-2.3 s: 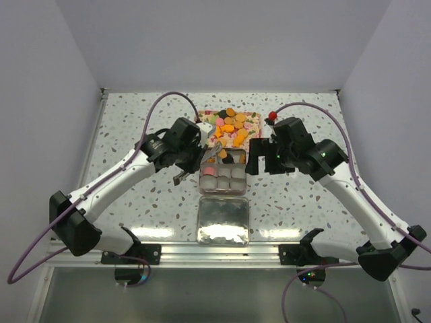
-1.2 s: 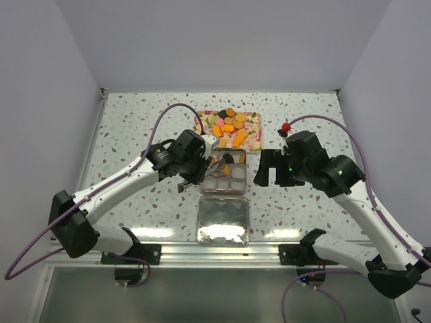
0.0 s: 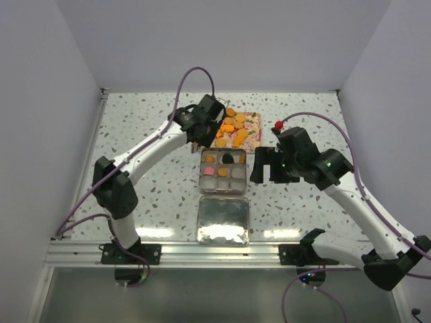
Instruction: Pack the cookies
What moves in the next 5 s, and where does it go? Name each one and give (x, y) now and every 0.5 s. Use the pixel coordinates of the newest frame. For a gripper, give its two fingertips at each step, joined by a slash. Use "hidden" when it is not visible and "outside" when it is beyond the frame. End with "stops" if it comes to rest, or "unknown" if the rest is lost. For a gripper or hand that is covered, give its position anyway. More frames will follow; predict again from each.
metal tongs: (211, 125) (216, 125) (215, 131) (210, 136) (211, 136) (211, 133) (211, 131) (211, 133) (211, 134) (204, 138) (200, 138)
robot's left gripper: (198, 138)/(207, 142) (202, 135)/(211, 141) (204, 135)/(212, 141) (195, 145)/(202, 150) (197, 143)/(207, 149) (197, 141)/(208, 148) (198, 142)/(207, 147) (197, 141)/(208, 147) (197, 142)/(206, 147) (191, 144)/(197, 147) (185, 139)/(196, 146)

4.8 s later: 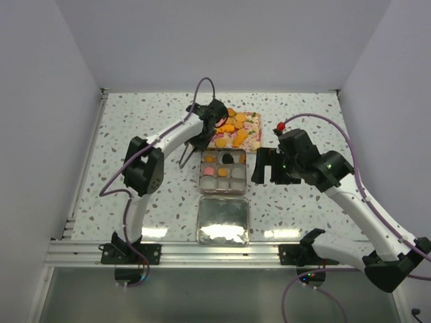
metal tongs: (201, 140) (199, 134) (206, 130) (209, 124) (206, 115) (202, 109) (198, 108) (197, 108) (198, 109) (201, 110) (203, 111)
robot's left gripper: (186, 144)/(196, 150) (183, 143)/(193, 150) (191, 142)/(201, 148) (195, 135)/(203, 140) (191, 127)/(197, 130) (194, 117)/(201, 120) (193, 109)/(199, 111) (192, 109)/(199, 112) (195, 109)/(202, 112) (191, 109)/(206, 116) (196, 116)/(202, 119)
robot's right gripper: (253, 178)/(277, 178) (253, 180)/(277, 181) (253, 180)/(277, 182) (253, 180)/(277, 180) (251, 180)/(275, 179) (226, 154)/(248, 155) (212, 101)/(227, 117) (201, 97)/(211, 118) (192, 104)/(194, 108) (191, 99)/(193, 104) (194, 96)/(198, 109)

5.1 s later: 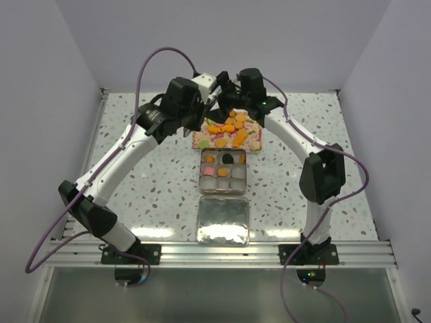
metal tongs: (203, 112) (206, 115) (210, 121) (204, 126) (206, 133) (199, 142) (202, 131) (201, 127) (204, 135) (213, 162) (219, 173)
orange fish-shaped cookie: (215, 129) (215, 129) (215, 129) (215, 129) (215, 131) (213, 132) (212, 130) (209, 123) (213, 127) (227, 151) (235, 165)
robot's left gripper: (197, 118)/(203, 120) (197, 121)/(206, 125) (197, 134)/(207, 140) (190, 139)/(200, 145) (194, 144)/(202, 149) (187, 153)/(194, 158) (189, 142)/(197, 147) (189, 143)/(196, 147) (190, 134)/(197, 137) (199, 168)/(205, 173) (208, 177)/(213, 182)
robot's right gripper: (194, 93)/(202, 114) (250, 107)/(262, 125) (261, 143)/(278, 157) (262, 147)/(279, 161) (263, 148)/(281, 162) (262, 151)/(280, 165) (262, 155)/(280, 169) (263, 155)/(280, 169) (262, 155)/(280, 169) (262, 161)/(280, 175) (263, 163)/(280, 177)

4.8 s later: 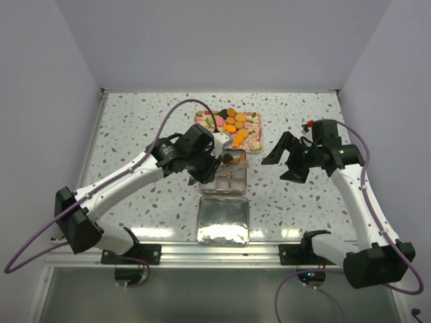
metal tongs: (219, 172) (220, 174) (221, 170) (223, 143) (228, 137) (227, 132) (214, 131) (212, 168) (213, 186) (217, 167) (212, 136)
orange fish-shaped cookie: (238, 141) (238, 141) (238, 141) (238, 141) (239, 139) hidden (227, 122) (232, 166) (237, 185) stops
robot's left gripper: (207, 175)/(213, 179) (207, 177)/(213, 182) (207, 171)/(215, 178) (210, 145)/(219, 151) (218, 144)/(226, 151) (218, 146)/(224, 151) (205, 130)/(211, 134) (201, 175)/(206, 180) (202, 186)/(207, 193) (203, 174)/(210, 181) (200, 144)/(208, 150)

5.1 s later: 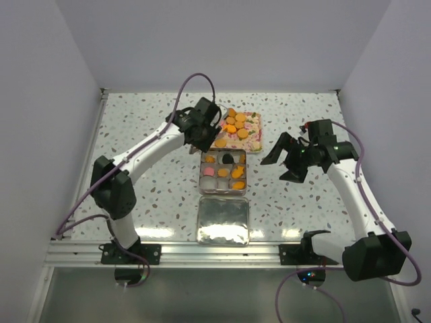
metal tongs: (210, 129) (216, 129) (220, 127) (215, 123) (212, 121) (211, 120) (212, 120) (208, 113) (202, 125) (205, 165) (204, 183)
round pink cookie: (219, 121) hidden hidden hidden hidden hidden hidden hidden hidden (226, 154) (224, 175)
robot's left gripper: (197, 142)/(206, 148) (202, 141)/(211, 147) (208, 138)/(215, 144) (201, 135)/(209, 140) (195, 133)/(204, 137) (193, 132)/(203, 137) (196, 132)/(205, 137) (197, 128)/(204, 131) (185, 127)/(193, 130) (196, 176)/(201, 182) (193, 185)/(199, 191)
robot's right gripper: (262, 163)/(280, 177) (262, 158)/(280, 171) (262, 156)/(280, 168) (262, 155)/(281, 168) (262, 156)/(281, 168) (262, 156)/(281, 169) (263, 156)/(281, 169) (263, 156)/(281, 169) (261, 157)/(279, 171) (260, 164)/(277, 177) (261, 167)/(278, 181)

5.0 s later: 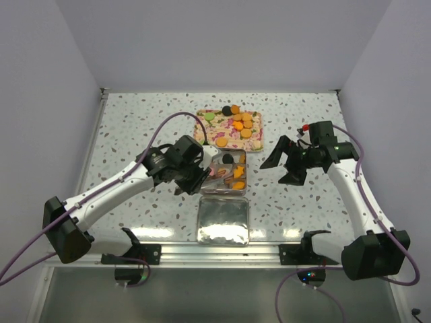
metal tongs: (204, 182) (201, 186) (201, 186) (202, 181) (206, 153) (204, 121) (205, 117) (206, 119) (204, 119) (198, 132) (191, 170)
round green cookie: (209, 116) (209, 116) (209, 116) (209, 116) (209, 116) hidden hidden hidden hidden (213, 123) (210, 162)
robot's left gripper: (193, 185)/(199, 191) (190, 188)/(196, 194) (189, 188)/(196, 195) (189, 185)/(196, 193) (188, 154)/(198, 160) (193, 130)/(204, 136) (193, 126)/(203, 131) (196, 130)/(203, 134) (197, 126)/(204, 129) (190, 147)/(197, 151) (180, 184)/(187, 188)
robot's right gripper: (261, 167)/(278, 181) (261, 168)/(279, 182) (261, 168)/(279, 182) (261, 169)/(278, 182) (261, 169)/(278, 182) (261, 165)/(279, 177) (261, 163)/(279, 175) (260, 161)/(278, 173) (260, 159)/(278, 172) (259, 158)/(277, 171) (261, 168)/(279, 181)

